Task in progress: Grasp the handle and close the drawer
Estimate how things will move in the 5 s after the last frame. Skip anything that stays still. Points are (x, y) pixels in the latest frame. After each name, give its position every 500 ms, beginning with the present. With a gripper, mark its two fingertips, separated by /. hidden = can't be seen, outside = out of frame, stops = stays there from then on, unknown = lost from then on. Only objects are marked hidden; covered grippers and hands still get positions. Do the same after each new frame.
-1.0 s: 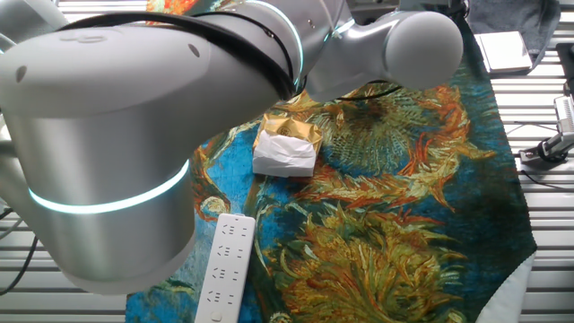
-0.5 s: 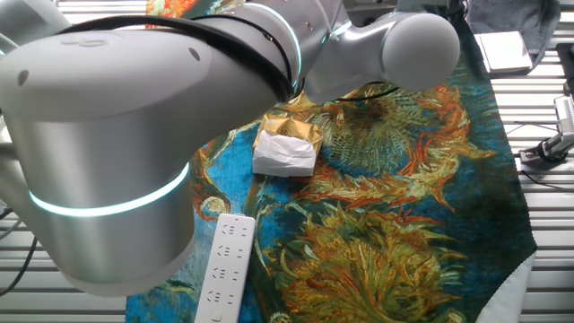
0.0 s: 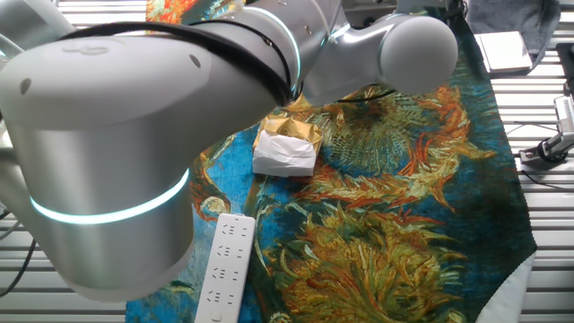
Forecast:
gripper: (366, 35)/(375, 36) (366, 35)/(375, 36) (367, 34)/(375, 34) (368, 31)/(377, 32) (368, 31)/(377, 32) (368, 30)/(377, 31) (368, 30)/(377, 31) (369, 30)/(377, 31) (366, 29)/(381, 31) (358, 28)/(390, 29) (357, 39)/(403, 33)

